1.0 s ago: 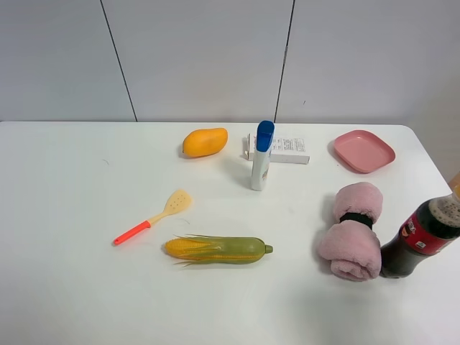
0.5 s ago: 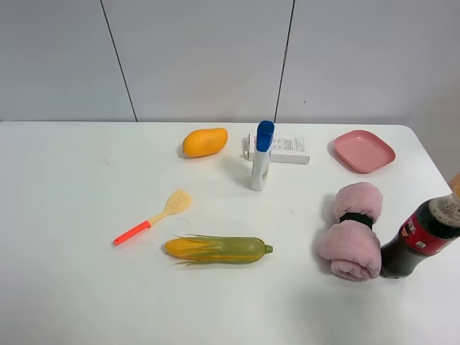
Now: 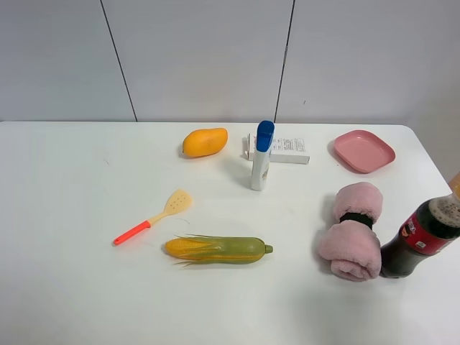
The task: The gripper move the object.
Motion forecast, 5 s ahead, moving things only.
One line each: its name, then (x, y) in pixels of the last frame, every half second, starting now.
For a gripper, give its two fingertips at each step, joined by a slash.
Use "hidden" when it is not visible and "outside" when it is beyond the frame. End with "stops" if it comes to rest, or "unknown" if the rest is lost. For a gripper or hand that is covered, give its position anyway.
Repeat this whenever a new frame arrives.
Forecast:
yellow corn cob with green husk: (218, 250) (218, 250) (218, 250) (218, 250) (218, 250) (218, 250) (218, 250) (218, 250) (218, 253) (219, 258) (221, 223)
black robot gripper: outside (26, 259)/(1, 209) (73, 218)/(40, 165) (154, 240)/(134, 185) (192, 260)/(186, 207) (206, 264)/(202, 214) (220, 267)/(217, 221) (217, 273)/(215, 229) (214, 277)/(213, 237) (214, 270)/(213, 245) (219, 235)/(213, 210)

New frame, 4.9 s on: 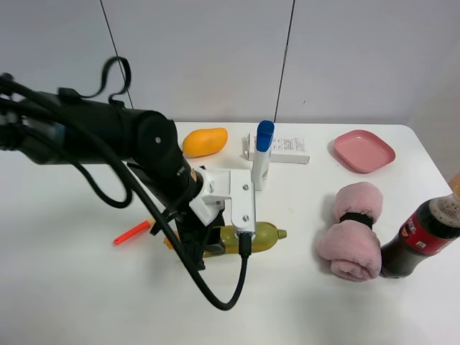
yellow corn cob with green husk: (224, 239) (202, 173) (157, 133) (141, 157) (143, 159) (141, 162) stops
black robot gripper: (219, 252)/(216, 226) (211, 181)/(194, 163) (174, 139)/(151, 131) (161, 156)/(135, 149) (163, 155)/(136, 149) (161, 158)/(135, 151) (160, 165)/(127, 153) (140, 118)/(110, 108) outside outside outside

